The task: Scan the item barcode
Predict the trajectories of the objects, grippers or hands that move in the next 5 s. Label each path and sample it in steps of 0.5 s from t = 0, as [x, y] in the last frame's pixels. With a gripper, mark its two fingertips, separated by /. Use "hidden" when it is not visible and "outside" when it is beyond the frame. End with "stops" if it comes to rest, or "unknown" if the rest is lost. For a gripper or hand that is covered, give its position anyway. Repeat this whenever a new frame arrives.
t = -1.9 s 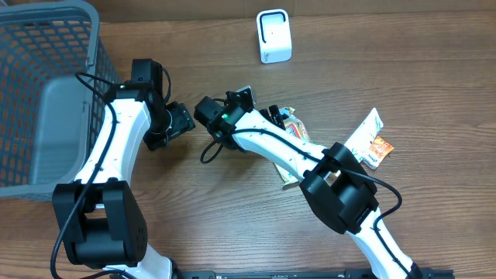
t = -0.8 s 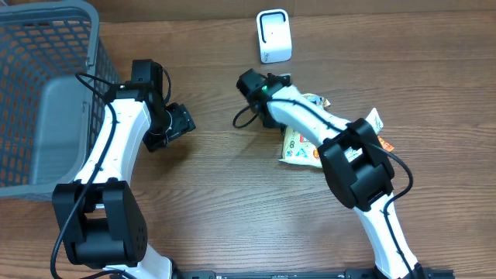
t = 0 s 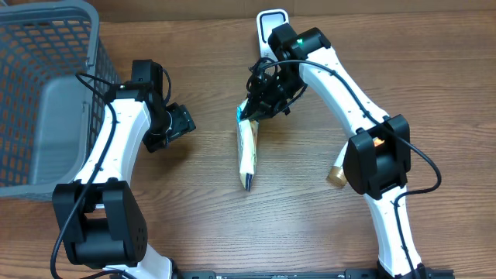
yellow snack bag: [247, 143] [262, 146] [321, 149] [289, 141] [259, 130] [239, 119] [219, 108] [208, 106] [209, 115] [207, 117] [212, 120]
robot's left gripper: [164, 144]/[189, 129] [164, 144]/[189, 130] [164, 144]/[189, 130] [203, 137]/[227, 124] [246, 141]/[271, 133] [276, 147]/[277, 147] [238, 138]/[239, 138] [193, 120]/[197, 120] [197, 127]/[227, 126] [147, 94]/[164, 85] [148, 91]/[150, 90]
robot's right gripper: [243, 120]/[243, 120] [260, 122]/[260, 122] [319, 126]/[320, 126] [291, 110]/[291, 110] [262, 105]/[262, 105] [269, 108]/[269, 108] [279, 84]/[314, 93] [307, 73]/[342, 84] [308, 71]/[341, 84] [276, 67]/[283, 70] [194, 99]/[196, 99]

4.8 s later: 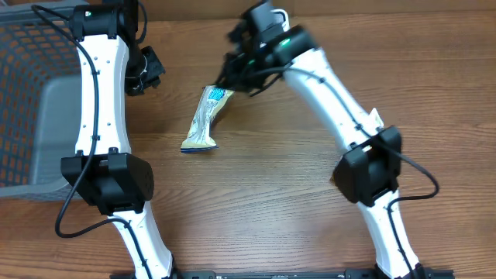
yellow snack bag: [206, 119] [221, 121] [229, 122] [232, 128] [235, 134] [238, 137] [236, 142] [233, 145] [233, 145] [257, 137] [273, 131]
robot's left gripper: [147, 92]/[152, 89] [149, 93]/[149, 93] [199, 104]/[199, 104] [215, 127]/[215, 127] [208, 136]/[208, 136] [228, 143]/[228, 143] [215, 163]/[216, 163] [211, 112]/[211, 112] [173, 119]/[189, 112] [166, 127]/[199, 113] [212, 146]/[231, 140]
robot's right gripper: [215, 87]/[218, 88] [220, 123]/[221, 123] [261, 115]/[261, 115] [237, 102]/[237, 102] [244, 132]/[244, 132] [248, 105]/[251, 106] [276, 114]/[276, 114] [271, 97]/[272, 98] [232, 115]/[232, 115] [286, 124]/[286, 124] [316, 131]/[316, 131]

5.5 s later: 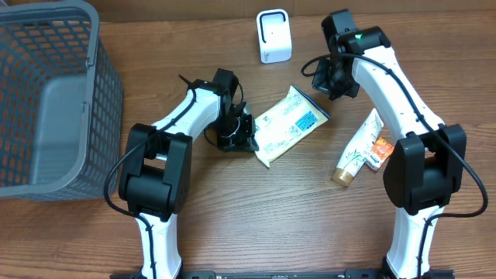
yellow snack bag: [285, 126] [254, 151] [247, 154] [246, 155] [241, 160] [264, 141] [322, 105] [318, 111] [296, 128] [292, 132] [292, 132]
robot's left gripper: [254, 149]/[255, 149] [197, 139]/[207, 135] [174, 134]/[206, 120] [165, 137]/[196, 121] [168, 155]/[197, 141] [167, 156]/[197, 142] [167, 156]/[198, 142] [170, 156]/[200, 142] [176, 155]/[205, 141] [228, 150]/[253, 136] [261, 145]/[288, 135]
robot's right gripper: [326, 92]/[326, 92] [302, 113]/[311, 115] [281, 125]/[311, 131] [255, 145]/[282, 143] [250, 158]/[264, 156] [275, 148]/[275, 148] [343, 106]/[343, 106] [339, 118]/[340, 118] [272, 152]/[291, 147] [282, 116]/[317, 117] [329, 106]/[365, 116]

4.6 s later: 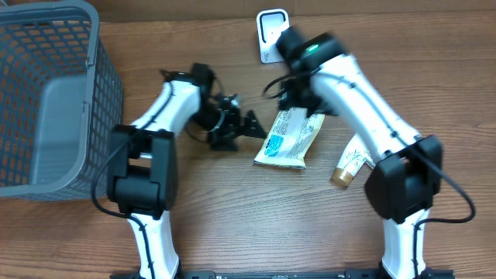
yellow snack bag: [292, 132] [292, 132] [287, 134] [270, 129] [254, 122] [254, 122] [250, 121] [246, 120] [239, 122] [239, 127] [312, 135]
robot's left gripper: [240, 148]/[266, 136] [261, 148]/[289, 136] [280, 149]/[281, 149] [240, 120]/[240, 120] [234, 105]/[239, 104] [207, 111]/[219, 108] [204, 119]/[216, 116] [213, 120]/[213, 120] [227, 146]/[227, 146] [232, 149]/[232, 149] [217, 129]/[218, 129]
robot's right gripper: [293, 109]/[329, 112] [332, 105]/[367, 115] [334, 102]/[365, 111] [333, 105]/[360, 113] [321, 103]/[353, 114] [269, 114]/[293, 131] [233, 121]/[256, 143] [240, 117]/[257, 138] [241, 114]/[257, 133] [251, 125]/[252, 126] [327, 120]/[327, 120]

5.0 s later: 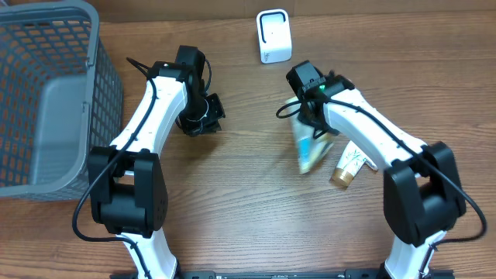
yellow snack bag: [312, 135] [304, 136] [297, 138] [289, 139] [288, 140] [277, 138] [262, 135] [259, 137] [254, 140] [259, 140] [281, 96]
robot's left gripper: [217, 129]/[218, 129] [218, 127]/[218, 127] [218, 127]/[218, 127] [216, 131]/[219, 129] [213, 132]/[222, 128] [213, 132]/[222, 128] [226, 121]/[226, 121] [243, 139]/[243, 139] [240, 147]/[240, 147] [238, 150]/[238, 150] [216, 135]/[226, 128]
robot's right gripper: [327, 120]/[327, 120] [357, 105]/[357, 105] [307, 128]/[324, 122] [276, 108]/[316, 106] [289, 129]/[322, 136] [279, 129]/[300, 140] [268, 132]/[287, 144] [258, 137]/[278, 152] [256, 142]/[269, 154] [255, 152]/[255, 152] [283, 99]/[284, 100]

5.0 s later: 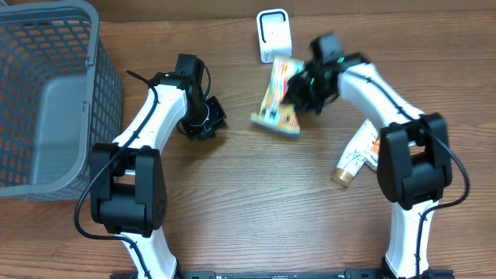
yellow snack bag: [281, 96] [283, 31] [277, 33] [314, 32] [469, 53] [493, 85] [487, 102] [485, 109] [487, 110] stops
robot's left gripper: [216, 135]/[226, 128] [206, 143]/[235, 124] stops
robot's right gripper: [283, 99]/[284, 100] [282, 35]/[282, 36] [276, 38]/[276, 38] [304, 39]/[305, 40] [481, 57]/[481, 58] outside outside [490, 90]/[490, 90] [492, 116]/[492, 116] outside [477, 94]/[477, 94]

